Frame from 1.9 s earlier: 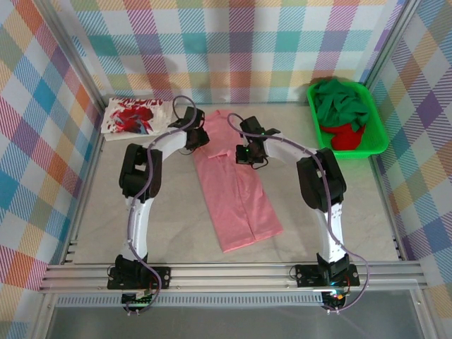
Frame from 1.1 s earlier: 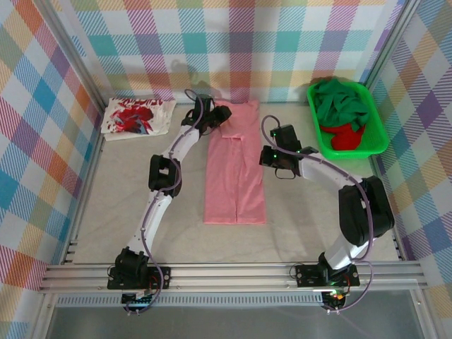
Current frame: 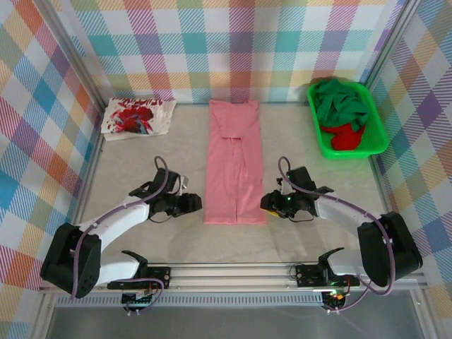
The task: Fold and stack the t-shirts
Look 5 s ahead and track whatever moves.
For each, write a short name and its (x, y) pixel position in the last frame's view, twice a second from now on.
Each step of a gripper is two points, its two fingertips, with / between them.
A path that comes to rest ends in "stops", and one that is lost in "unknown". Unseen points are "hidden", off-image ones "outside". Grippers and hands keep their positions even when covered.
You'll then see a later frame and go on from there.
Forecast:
pink t-shirt: (235, 165) (235, 165) (235, 165) (235, 165) (235, 165) (235, 165) (234, 173) (235, 173) (234, 157) (234, 154) (234, 152)
robot's left gripper: (190, 209)/(201, 206) (199, 214)/(208, 212) (204, 219)/(212, 217) (207, 220)/(211, 220) (207, 219)/(207, 219) (206, 219)/(206, 219) (205, 232)/(205, 232) (206, 216)/(206, 216) (204, 173)/(204, 173) (207, 161)/(207, 161) (199, 133)/(208, 131)
robot's right gripper: (260, 206)/(267, 210) (260, 211)/(267, 214) (259, 211)/(265, 215) (258, 211)/(265, 215) (256, 218)/(262, 221) (257, 219)/(257, 219) (260, 232)/(261, 232) (265, 215)/(265, 215) (261, 174)/(261, 174) (260, 164)/(260, 164) (259, 134)/(265, 137)

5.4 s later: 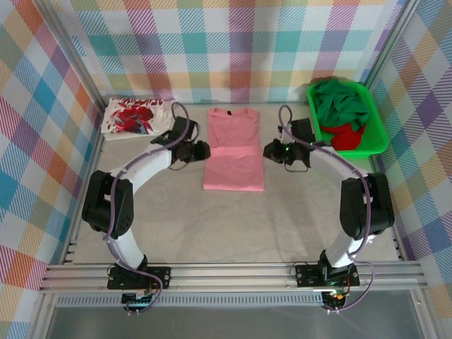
pink t-shirt: (234, 151) (234, 151) (234, 156) (232, 164) (232, 164) (233, 163) (233, 163) (233, 163) (233, 164) (232, 167) (232, 185)
robot's left gripper: (200, 154)/(207, 153) (210, 182)/(214, 182) (210, 184)/(214, 183) (197, 192)/(205, 189) (198, 200)/(206, 197) (205, 198)/(207, 198) (207, 198)/(207, 198) (206, 197)/(206, 197) (205, 197)/(205, 197) (202, 195)/(203, 195) (201, 225)/(201, 225)
robot's right gripper: (263, 154)/(264, 154) (253, 178)/(253, 178) (251, 186)/(251, 186) (255, 190)/(258, 192) (258, 186)/(261, 188) (259, 192)/(263, 193) (260, 199)/(266, 202) (257, 200)/(262, 204) (261, 200)/(261, 200) (265, 192)/(265, 192) (268, 222)/(268, 222)

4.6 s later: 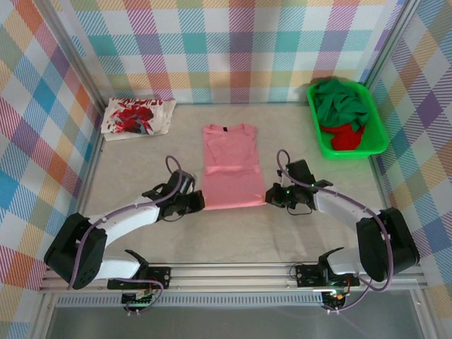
pink t-shirt: (232, 168) (232, 189) (231, 172) (230, 167) (229, 161) (229, 160) (229, 160) (232, 160) (226, 156) (214, 148) (198, 129)
robot's left gripper: (202, 203)/(202, 203) (200, 229)/(200, 229) (200, 195)/(201, 195) (200, 161)/(200, 161) (197, 138)/(203, 136) (187, 152)/(200, 149) (196, 167)/(206, 163) (212, 164)/(218, 162) (212, 162)/(213, 162) (194, 140)/(195, 140) (184, 116)/(184, 116)
robot's right gripper: (266, 199)/(266, 199) (269, 225)/(269, 225) (267, 191)/(267, 191) (262, 164)/(262, 164) (256, 138)/(259, 139) (256, 143)/(265, 147) (252, 159)/(261, 164) (251, 160)/(258, 164) (247, 158)/(254, 163) (257, 149)/(268, 153) (256, 146)/(266, 150)

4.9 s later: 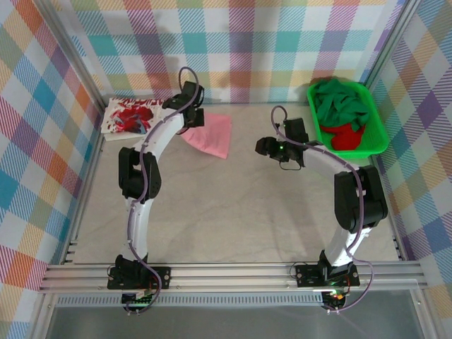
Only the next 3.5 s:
pink t-shirt: (206, 133) (166, 109) (145, 109) (134, 109) stops
robot's left gripper: (191, 121)/(191, 121) (159, 95)/(160, 95) (126, 84)/(127, 84) (85, 104)/(108, 97) (108, 115)/(135, 105) (133, 177)/(157, 171) (136, 172)/(160, 167) (144, 165)/(168, 164)
robot's right gripper: (257, 148)/(267, 152) (254, 147)/(266, 151) (256, 147)/(268, 152) (255, 143)/(268, 147) (287, 132)/(314, 134) (306, 166)/(332, 169) (301, 163)/(325, 165) (299, 159)/(322, 159)

